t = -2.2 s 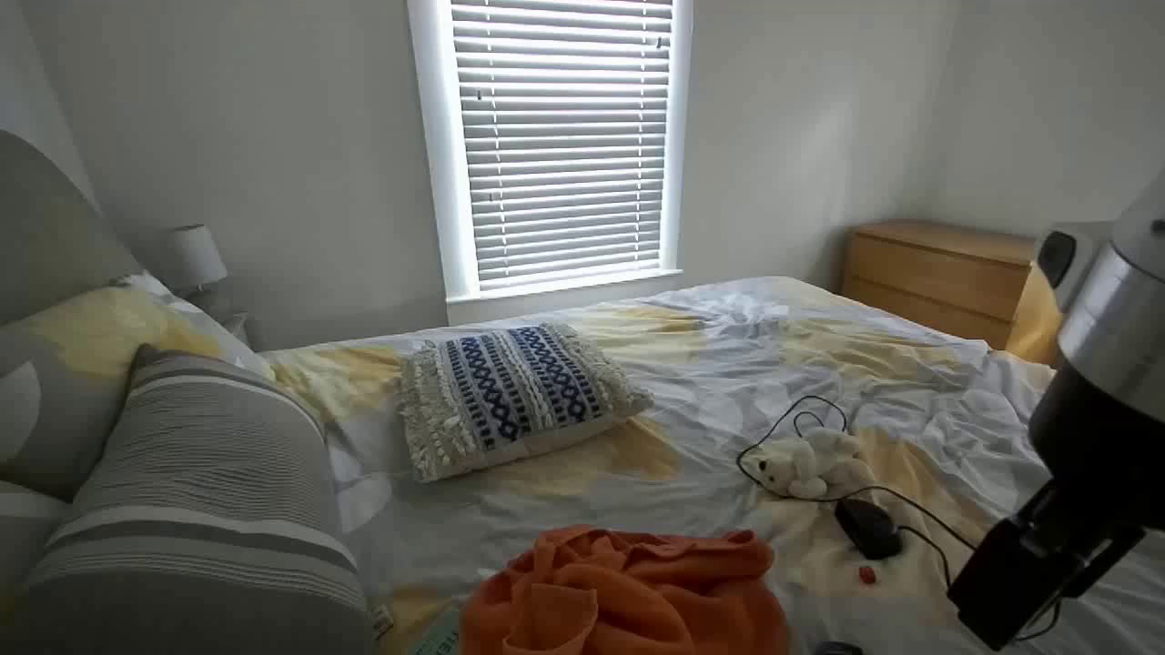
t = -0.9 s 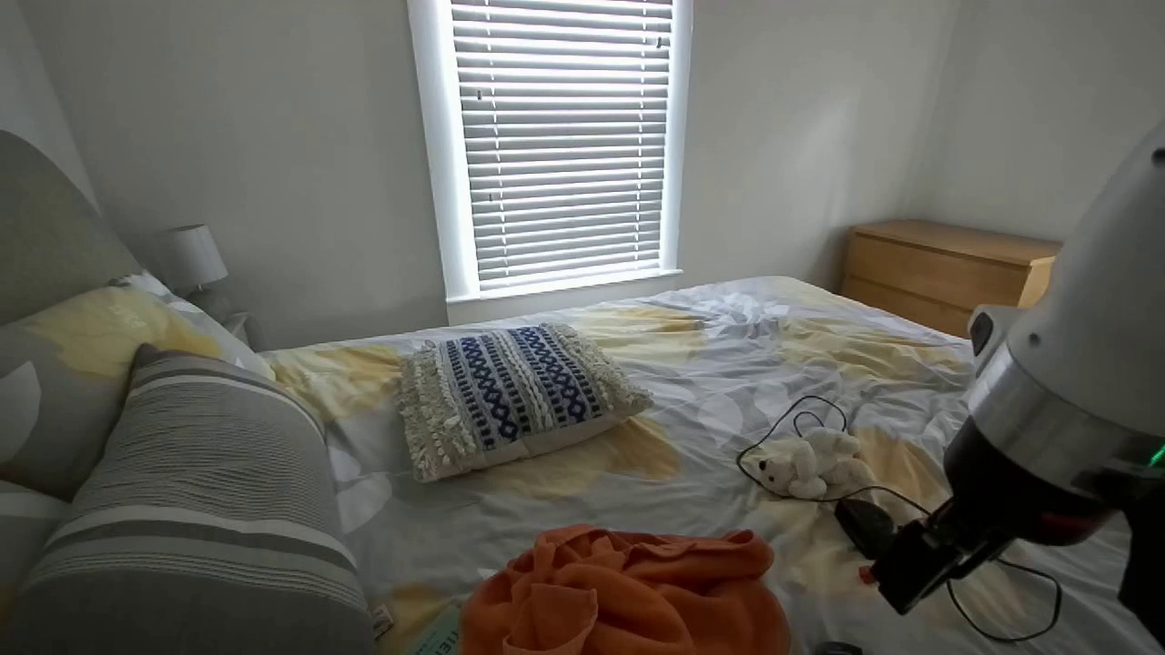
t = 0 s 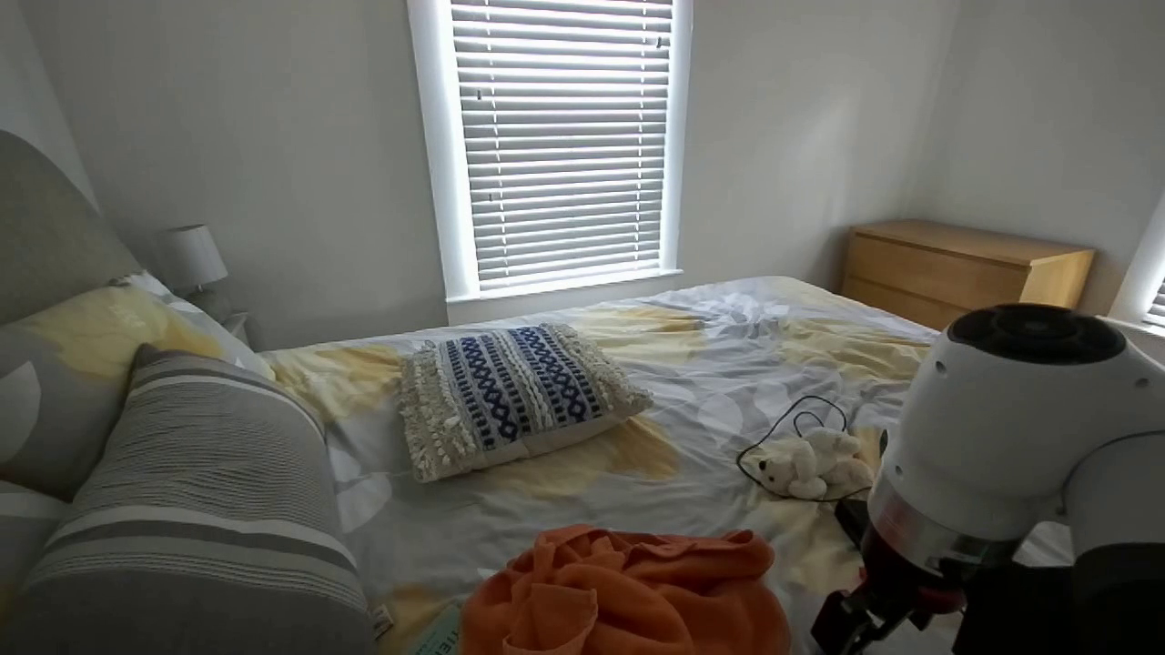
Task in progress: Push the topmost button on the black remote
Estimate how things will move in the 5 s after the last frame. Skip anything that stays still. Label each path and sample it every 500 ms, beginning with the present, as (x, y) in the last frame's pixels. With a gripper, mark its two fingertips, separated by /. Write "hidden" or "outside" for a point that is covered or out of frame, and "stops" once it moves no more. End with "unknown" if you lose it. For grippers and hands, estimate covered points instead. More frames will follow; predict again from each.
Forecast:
gripper: (906, 619)/outside (903, 617)/outside (907, 635)/outside (882, 629)/(873, 633) (846, 643)/(845, 643) (843, 652)/(842, 652) stops

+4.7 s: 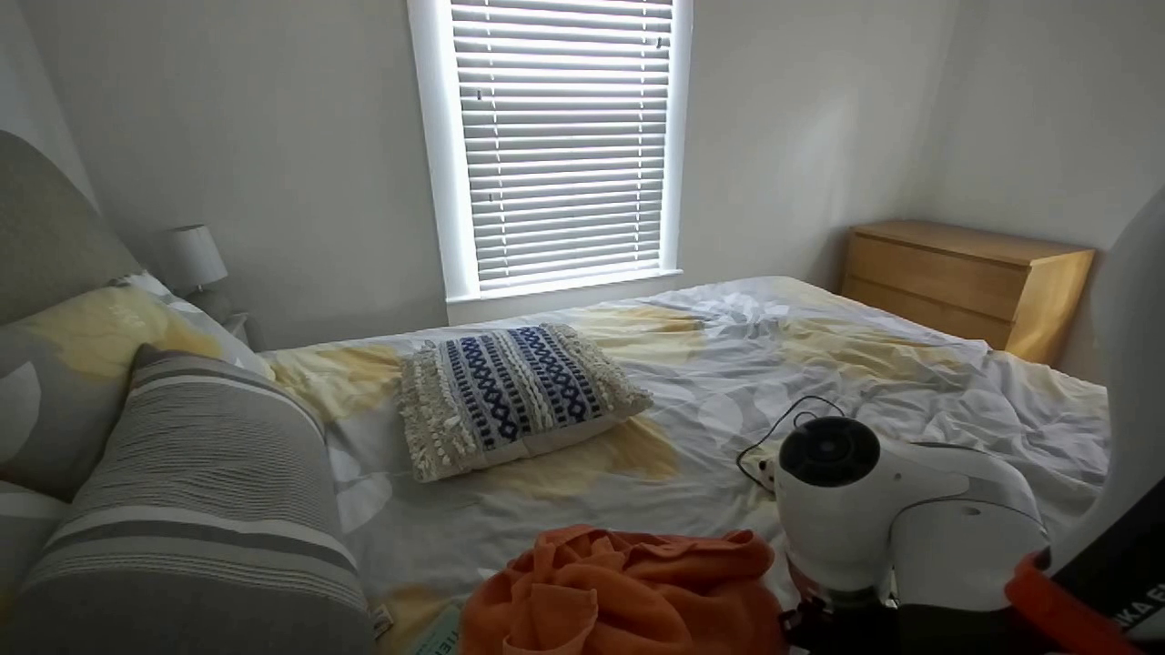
gripper: (840, 652)/(839, 652) outside outside outside outside (854, 648)/(854, 648) (862, 632)/(861, 632) (856, 641)/(855, 641) outside stops

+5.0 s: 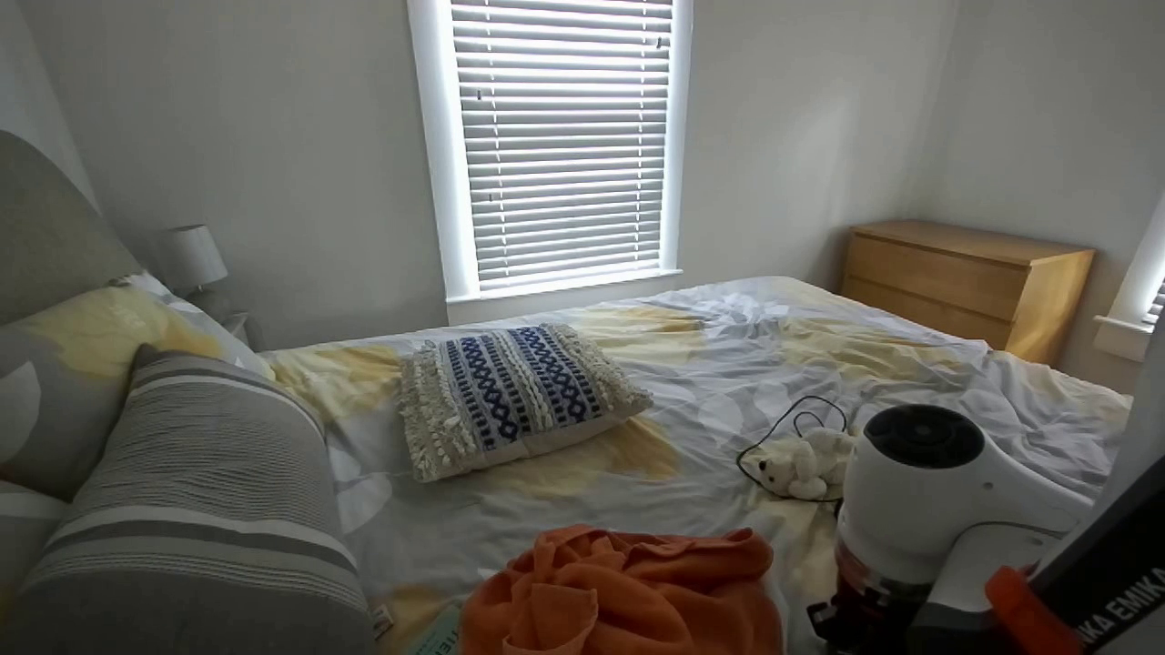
gripper: (859, 652)/(858, 652) outside outside (848, 653)/(847, 653) outside outside outside outside outside outside outside

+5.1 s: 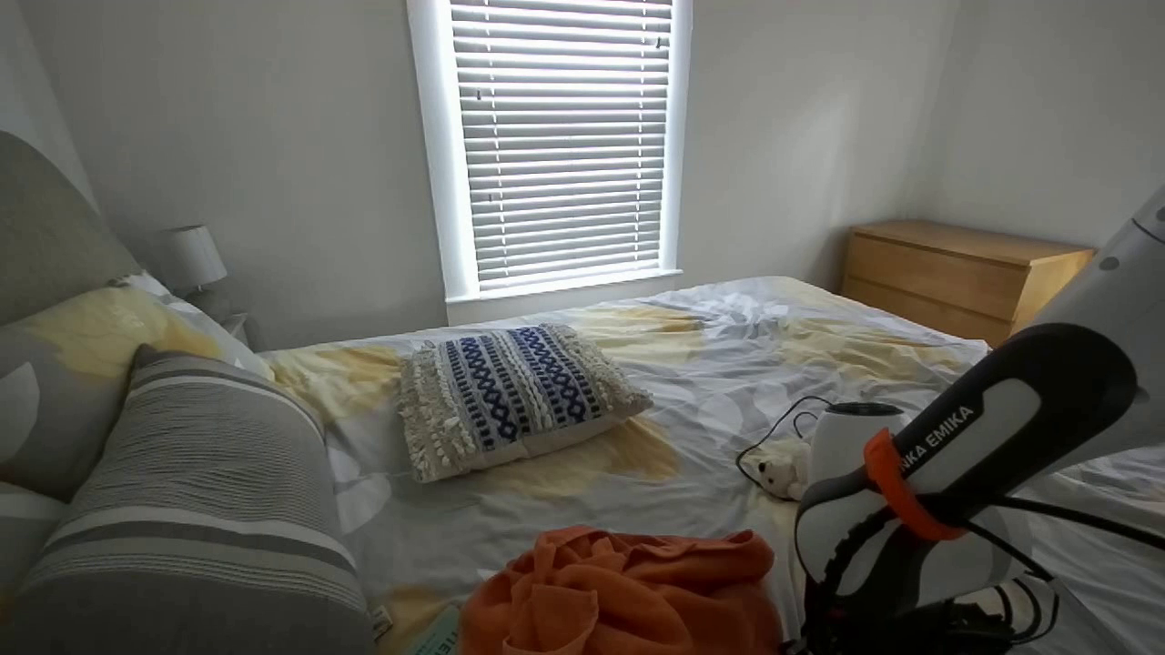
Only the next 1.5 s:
gripper: outside outside outside (963, 639)/(919, 639)

